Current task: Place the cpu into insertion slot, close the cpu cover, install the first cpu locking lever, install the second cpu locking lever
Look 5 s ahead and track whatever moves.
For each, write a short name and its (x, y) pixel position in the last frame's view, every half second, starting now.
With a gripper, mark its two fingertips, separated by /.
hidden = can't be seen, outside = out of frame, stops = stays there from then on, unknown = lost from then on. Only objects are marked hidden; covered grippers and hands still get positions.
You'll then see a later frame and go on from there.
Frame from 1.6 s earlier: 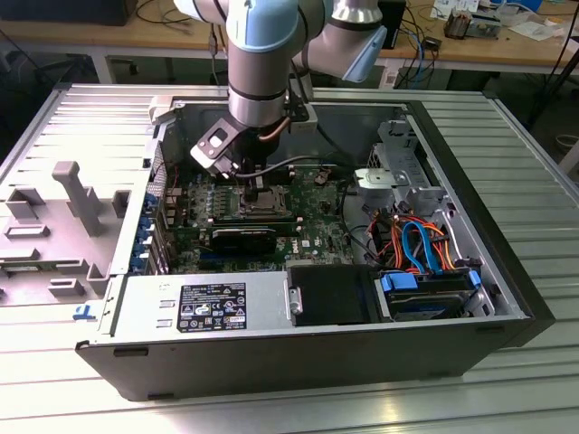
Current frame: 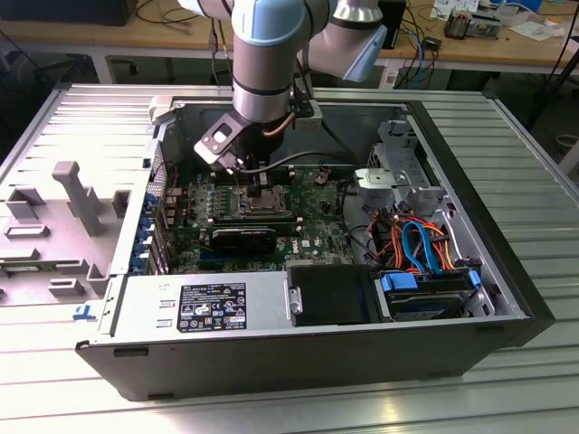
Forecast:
gripper: (255, 195)/(254, 194) (259, 193)/(259, 193) (260, 186)/(260, 185) stops

